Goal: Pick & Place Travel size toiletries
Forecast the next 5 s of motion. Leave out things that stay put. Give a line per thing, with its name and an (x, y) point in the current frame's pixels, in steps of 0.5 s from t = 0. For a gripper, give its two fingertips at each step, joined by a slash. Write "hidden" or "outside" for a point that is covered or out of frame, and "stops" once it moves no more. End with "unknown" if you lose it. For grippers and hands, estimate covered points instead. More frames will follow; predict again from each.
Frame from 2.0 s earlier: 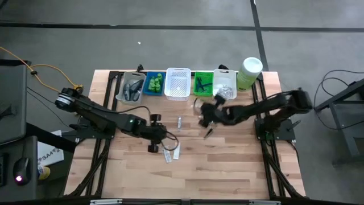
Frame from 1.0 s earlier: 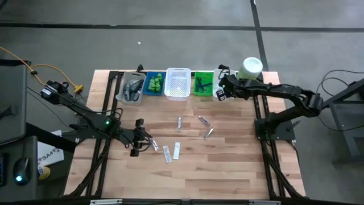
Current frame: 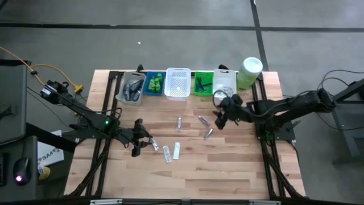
robot's left gripper: (153, 138)/(152, 144) (153, 137)/(153, 143) (154, 138)/(154, 144) (161, 139)/(162, 148) (164, 140)/(167, 150) (164, 147)/(168, 155) (163, 148)/(166, 155) (162, 150)/(163, 154) (162, 151)/(162, 151) (167, 151)/(167, 151) (173, 152)/(173, 152)
robot's right gripper: (213, 111)/(217, 106) (208, 134)/(210, 127) (198, 153)/(199, 146) (196, 155)/(197, 148) (196, 155)/(197, 148) (196, 155)/(196, 148) (195, 155)/(196, 148) (196, 155)/(197, 148) (192, 157)/(193, 150) (182, 161)/(182, 154) (175, 157)/(176, 151)

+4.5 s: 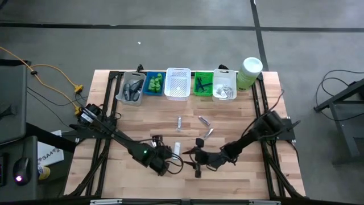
robot's left gripper: (167, 151)/(167, 151) (173, 152)/(173, 152) (176, 153)/(176, 153) (176, 154)/(176, 154) (175, 151)/(175, 156) (164, 141)/(165, 148) (164, 139)/(165, 145) (163, 138)/(165, 144) (163, 140)/(165, 146) (174, 146)/(172, 154) (177, 143)/(175, 154)
robot's right gripper: (182, 161)/(182, 154) (175, 157)/(176, 151) (176, 154)/(177, 148) (176, 154)/(176, 154) (177, 153)/(177, 153) (201, 121)/(201, 121) (227, 89)/(227, 89) (229, 84)/(229, 84) (224, 90)/(230, 86) (214, 119)/(218, 113) (214, 133)/(217, 127)

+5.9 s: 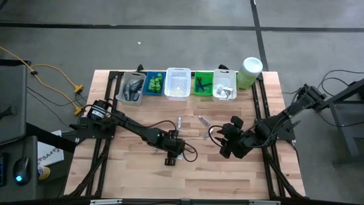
robot's left gripper: (176, 149)/(175, 155) (174, 152)/(174, 152) (179, 153)/(179, 153) (182, 152)/(182, 152) (183, 152)/(183, 152) (184, 153)/(184, 153) (184, 154)/(184, 154) (175, 144)/(175, 148) (169, 144)/(169, 148) (160, 138)/(160, 142) (157, 137)/(157, 140)
robot's right gripper: (215, 137)/(217, 132) (211, 142)/(212, 137) (196, 157)/(198, 152) (188, 157)/(190, 152) (184, 160)/(186, 149) (184, 157)/(185, 149) (185, 154)/(185, 153) (189, 144)/(189, 144) (214, 104)/(214, 104) (227, 87)/(227, 87) (227, 88)/(229, 86)

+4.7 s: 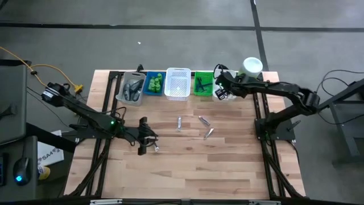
robot's right gripper: (228, 86)/(228, 86) (226, 88)/(231, 85) (223, 90)/(230, 85) (224, 88)/(230, 84) (222, 97)/(226, 91) (221, 128)/(220, 120) (214, 134)/(211, 126) (213, 134)/(209, 127) (215, 135)/(212, 129) (214, 136)/(213, 133) (211, 136)/(211, 135)

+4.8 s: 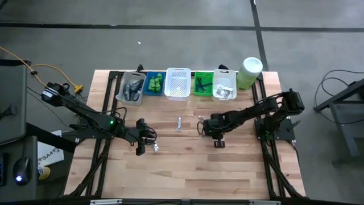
silver nail clipper: hidden (195, 131) (177, 123) (177, 122) (177, 122) (177, 122) (176, 111) (176, 94) hidden (179, 89) (179, 89)
robot's left gripper: (154, 138)/(155, 142) (162, 132)/(162, 136) (170, 120)/(171, 131) (175, 118)/(175, 130) (177, 119)/(178, 129) (178, 123)/(178, 125) (177, 116)/(177, 117) (173, 86)/(174, 87) (176, 84)/(178, 86) (176, 85)/(178, 88) (171, 100)/(173, 104)
robot's right gripper: (212, 137)/(212, 135) (201, 134)/(201, 132) (182, 126)/(182, 124) (178, 124)/(178, 122) (177, 124)/(177, 122) (178, 124)/(177, 122) (182, 119)/(184, 108) (188, 115)/(192, 104) (189, 115)/(193, 105) (193, 115)/(199, 106) (204, 120)/(210, 113)

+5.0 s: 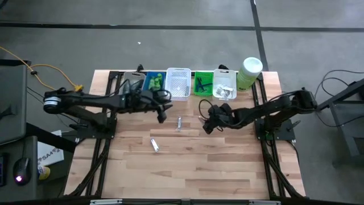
silver nail clipper: (204, 121) (204, 121) (204, 121) (204, 121) (205, 124) (191, 122) (181, 125) (174, 126) (173, 125) (174, 124) (175, 120)
robot's left gripper: (171, 100)/(173, 104) (171, 109)/(172, 113) (171, 109)/(172, 113) (170, 111)/(171, 115) (168, 114)/(169, 118) (168, 116)/(169, 120) (169, 120)/(168, 128) (176, 120)/(174, 131) (175, 123)/(174, 130) (175, 125)/(175, 127) (176, 112)/(176, 114)
robot's right gripper: (204, 120)/(210, 113) (203, 125)/(210, 118) (205, 126)/(210, 121) (208, 126)/(210, 124) (208, 127)/(209, 126) (195, 126)/(195, 124) (183, 128)/(183, 126) (175, 128)/(175, 126) (175, 127)/(175, 126) (175, 128)/(176, 124) (181, 125)/(186, 114)

